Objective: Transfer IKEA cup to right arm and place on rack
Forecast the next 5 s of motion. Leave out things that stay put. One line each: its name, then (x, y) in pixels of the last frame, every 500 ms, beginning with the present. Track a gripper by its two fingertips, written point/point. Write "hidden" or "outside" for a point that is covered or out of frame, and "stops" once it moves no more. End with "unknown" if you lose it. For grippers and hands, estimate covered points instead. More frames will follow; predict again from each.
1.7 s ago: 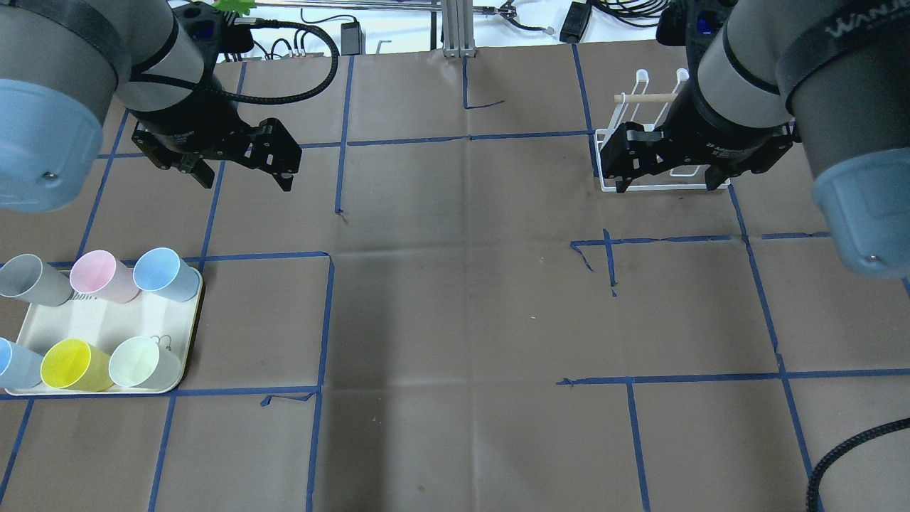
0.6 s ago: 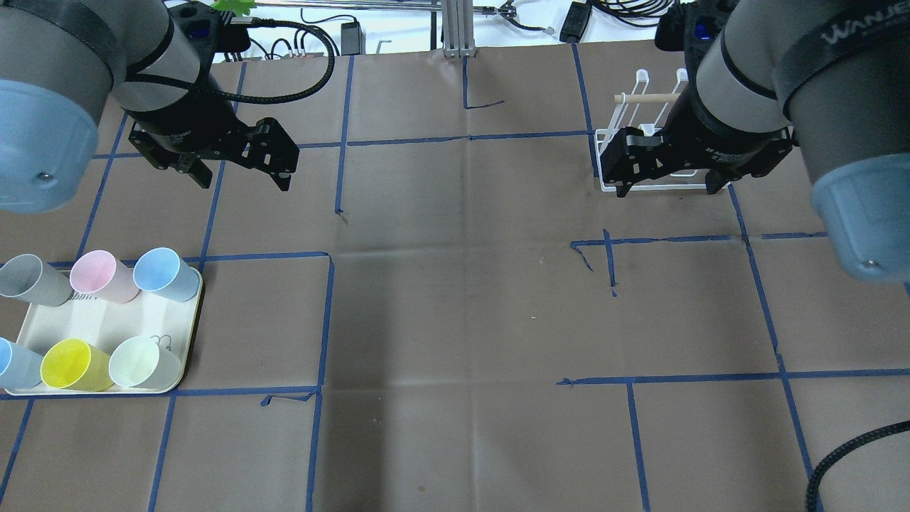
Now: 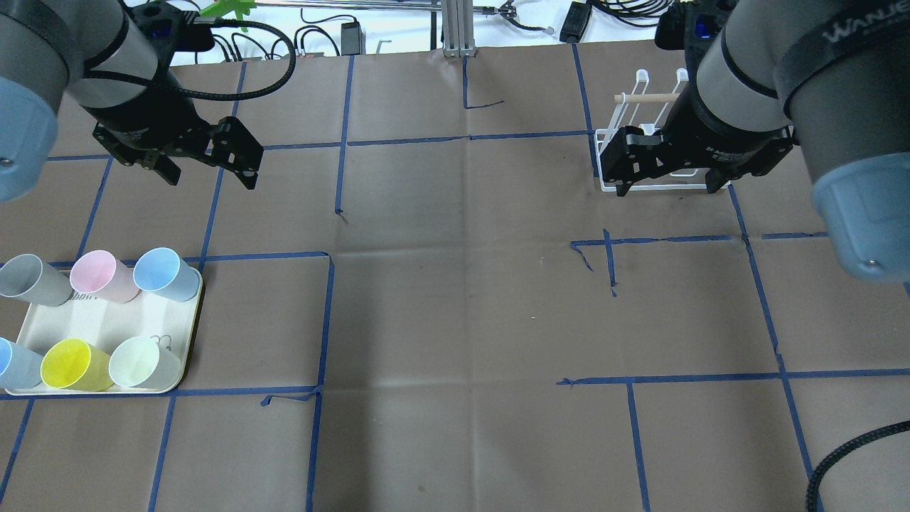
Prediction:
light blue cup: (166, 274) (166, 274) (166, 274) (166, 274) (166, 274) (166, 274) (166, 275) (163, 282) (159, 276) (141, 264) (124, 252)
robot's left gripper: (179, 180)/(250, 184) (123, 208)/(190, 210) (60, 238)/(125, 237) (83, 249)/(143, 248) (116, 265)/(172, 264) (143, 281)/(194, 279) (152, 288)/(201, 287) (150, 286)/(200, 285) (155, 286)/(199, 284) (171, 281)/(180, 280) (159, 266)/(160, 266)
robot's right gripper: (622, 189)/(703, 186) (621, 189)/(703, 186) (621, 189)/(703, 187) (621, 189)/(702, 188) (621, 189)/(702, 188) (622, 190)/(703, 188) (622, 192)/(704, 190) (624, 211)/(705, 209) (623, 213)/(705, 210) (620, 207)/(701, 208) (612, 149)/(689, 165)

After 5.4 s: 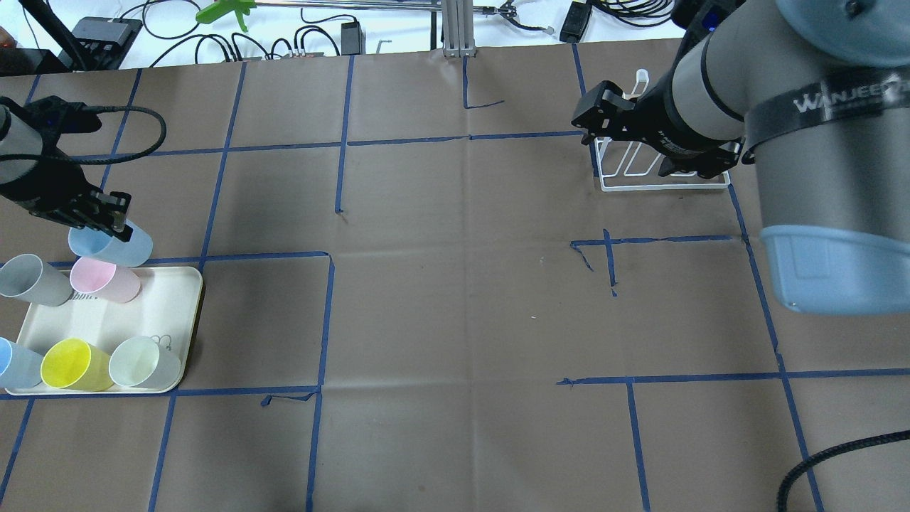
light blue cup: (111, 243) (112, 189) (178, 133) (272, 81) (351, 96) (398, 128) (447, 152) (462, 162) stops
robot's left gripper: (127, 237)/(128, 237) (116, 185)/(118, 186) (184, 126)/(185, 126) (279, 83)/(280, 84) (350, 114)/(351, 114) (402, 151)/(403, 152) (450, 176)/(450, 177) (458, 186)/(458, 187) stops
robot's right gripper: (590, 140)/(660, 169) (576, 129)/(621, 184) (547, 165)/(567, 229) (512, 178)/(520, 247) (506, 176)/(514, 247) (505, 180)/(513, 249) (501, 153)/(509, 222) (500, 148)/(508, 216) (497, 138)/(505, 205) (488, 133)/(497, 200) (471, 131)/(483, 196)

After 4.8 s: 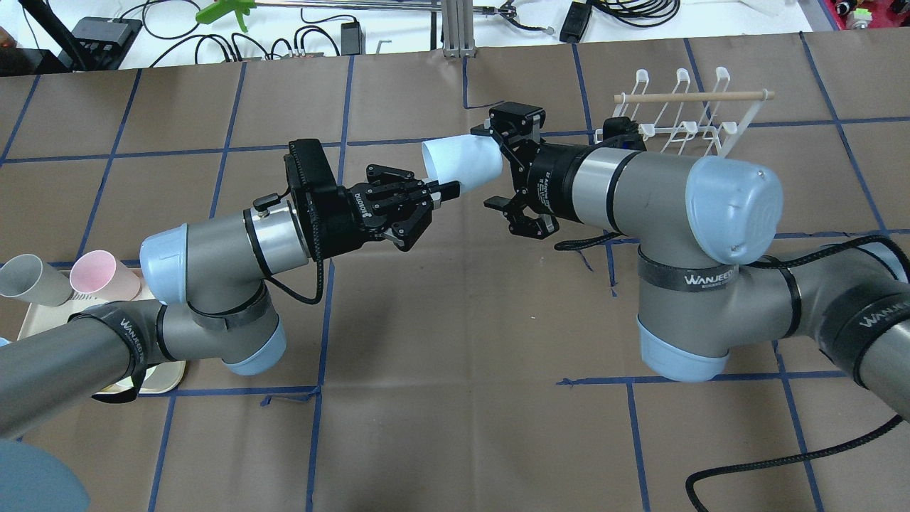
light blue cup: (462, 162) (462, 164) (461, 165) (461, 166) (460, 166) (459, 166) (463, 153) (498, 119) (565, 68) (614, 26) (639, 13)
robot's left gripper: (458, 185)/(459, 186) (458, 185)/(459, 186) (458, 185)/(459, 186) (458, 184)/(459, 185) (456, 179)/(460, 185) (447, 169)/(463, 192) (387, 144)/(415, 183) (345, 124)/(374, 155) (323, 103)/(363, 115) (323, 126)/(371, 129) (278, 162)/(334, 164)
robot's right gripper: (477, 133)/(489, 199) (464, 132)/(477, 197) (456, 136)/(470, 199) (453, 143)/(464, 192) (452, 143)/(463, 191) (452, 140)/(463, 189) (450, 128)/(462, 175) (486, 98)/(502, 141) (554, 44)/(584, 72) outside outside

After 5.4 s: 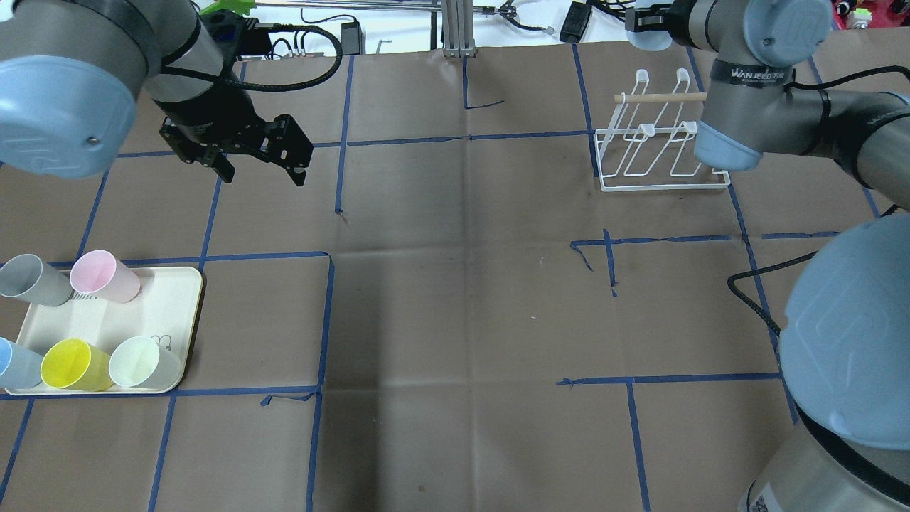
light blue cup: (650, 24) (649, 38) (646, 66) (641, 97) (634, 94) stops
white cup: (145, 363) (145, 363) (145, 363) (145, 363) (145, 363) (145, 363) (145, 363) (145, 363) (145, 363) (141, 360) (97, 329)
robot's left gripper: (236, 178)/(300, 181) (217, 198)/(286, 202) (204, 251)/(272, 254) (126, 318)/(191, 319) (69, 334)/(134, 335) (92, 333)/(152, 334) (127, 354)/(182, 353) (135, 361)/(188, 361) (146, 362)/(176, 362) (156, 359)/(157, 359) (112, 328)/(114, 328)
robot's right gripper: (634, 14)/(673, 10) (632, 35)/(669, 31) (626, 58)/(662, 55) (619, 63)/(669, 60) (620, 51)/(671, 47) (619, 19)/(673, 13) outside/(663, 6) (589, 7)/(625, 60) (573, 32)/(585, 98) (570, 62)/(573, 128) (568, 71)/(571, 136)

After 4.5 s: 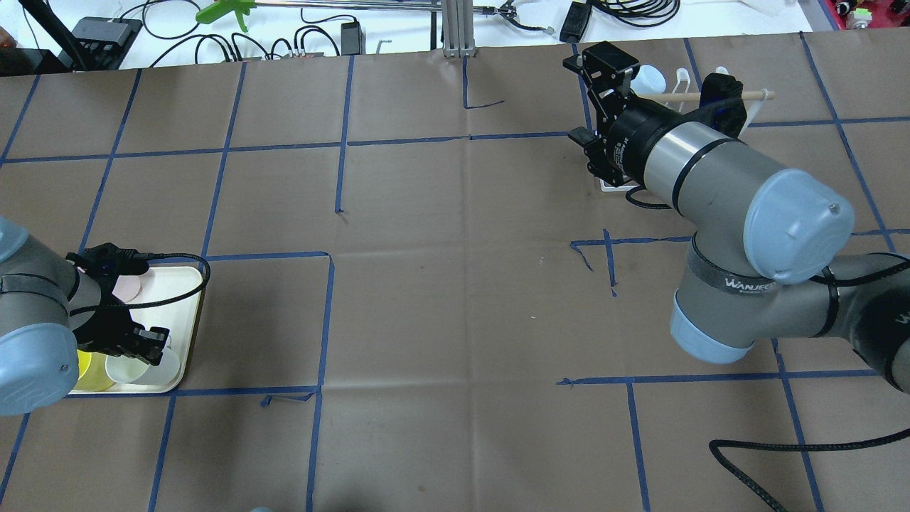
white cup: (141, 360) (94, 327) (116, 254) (149, 176) (181, 97) (267, 56) (345, 73) (399, 99) (435, 111) (454, 116) (458, 118)
robot's left gripper: (155, 358)/(156, 358) (110, 326)/(111, 326) (54, 241)/(55, 241) (79, 173)/(80, 173) (169, 91)/(169, 91) (262, 60)/(263, 61) (344, 90)/(345, 91) (394, 130)/(395, 130) (421, 135)/(422, 136) (443, 141)/(444, 142) (447, 143)/(447, 144)
robot's right gripper: (570, 63)/(573, 129) (568, 72)/(571, 136) (566, 74)/(570, 138) (558, 77)/(562, 140) (540, 87)/(545, 149) (535, 91)/(541, 153) (536, 92)/(542, 154) (537, 91)/(543, 153) (536, 93)/(542, 154) (532, 94)/(538, 156) (510, 95)/(521, 156)

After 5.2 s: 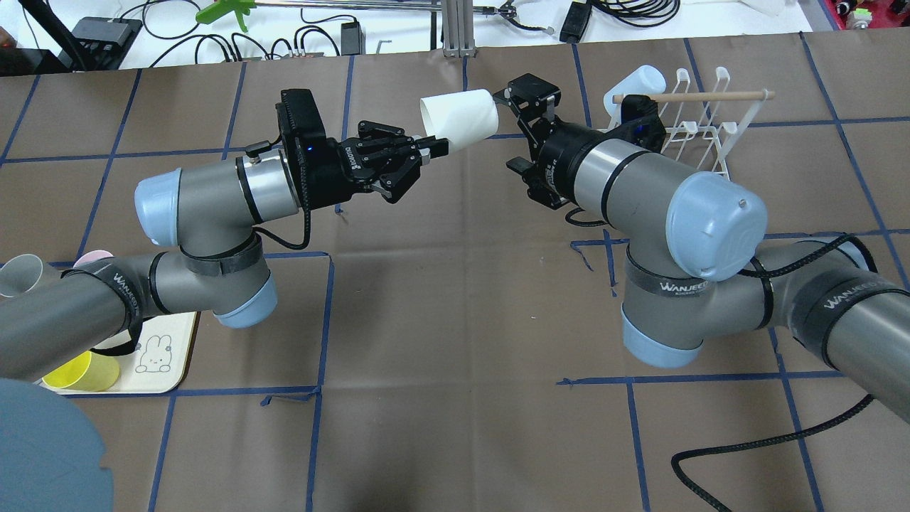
white cup: (459, 118) (459, 118) (459, 118) (459, 118) (459, 118) (458, 118) (457, 118) (457, 118) (457, 118) (459, 115) (527, 87)
robot's left gripper: (447, 143)/(447, 144) (447, 143)/(447, 144) (447, 143)/(447, 144) (447, 143)/(447, 143) (447, 143)/(447, 143) (447, 142)/(447, 143) (447, 141)/(447, 142) (446, 138)/(448, 142) (428, 123)/(449, 157) (372, 106)/(397, 144) (325, 89)/(354, 120)
robot's right gripper: (500, 97)/(511, 159) (480, 99)/(493, 162) (473, 87)/(487, 151) (467, 79)/(481, 143) (459, 77)/(473, 139) (456, 80)/(470, 138) (451, 89)/(462, 133) (450, 89)/(461, 134) (450, 88)/(461, 133) (454, 84)/(465, 129) (518, 55)/(530, 97)

